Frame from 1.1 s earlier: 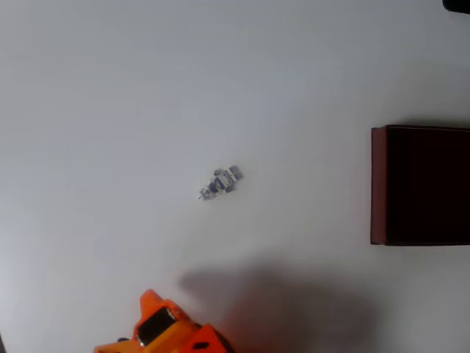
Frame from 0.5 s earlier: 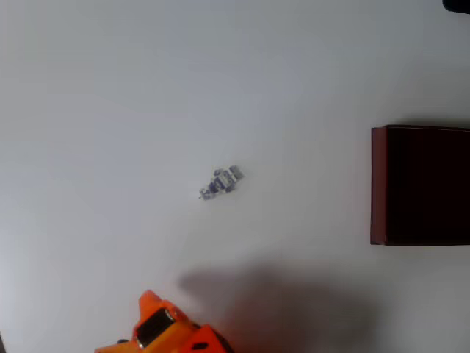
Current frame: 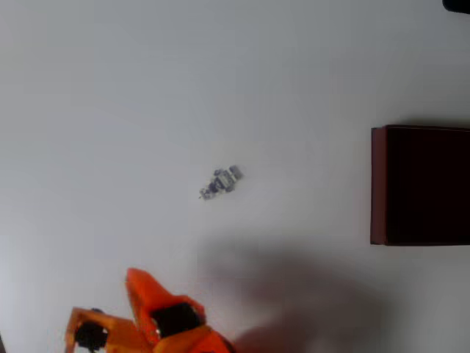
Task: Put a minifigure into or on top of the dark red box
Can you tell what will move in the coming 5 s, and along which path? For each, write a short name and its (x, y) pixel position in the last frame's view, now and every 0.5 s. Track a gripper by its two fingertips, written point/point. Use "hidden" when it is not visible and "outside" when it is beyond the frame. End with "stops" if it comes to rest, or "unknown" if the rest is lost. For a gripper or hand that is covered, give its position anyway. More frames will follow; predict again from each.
gripper: (130, 275)/(130, 272) (133, 265)/(151, 262) (192, 258)/(222, 275) (200, 252)/(229, 276) (189, 225)/(217, 250) (187, 208)/(214, 237) (187, 193)/(214, 220) (199, 179)/(224, 205) (213, 177)/(226, 189) (214, 183)/(225, 192) (219, 183)/(224, 187)

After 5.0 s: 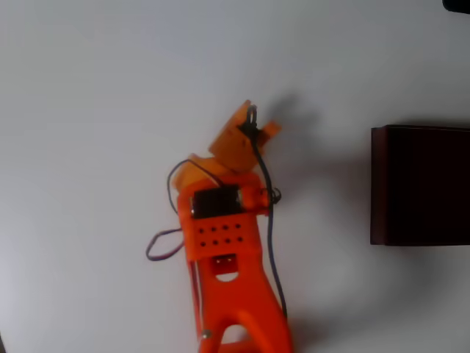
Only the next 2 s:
white and grey minifigure: hidden hidden (429, 210) (435, 213) (442, 215)
gripper: (219, 183)/(224, 187) (284, 191)/(290, 194) (423, 212)/(431, 215) (409, 198)/(432, 202) (270, 206)/(270, 206)

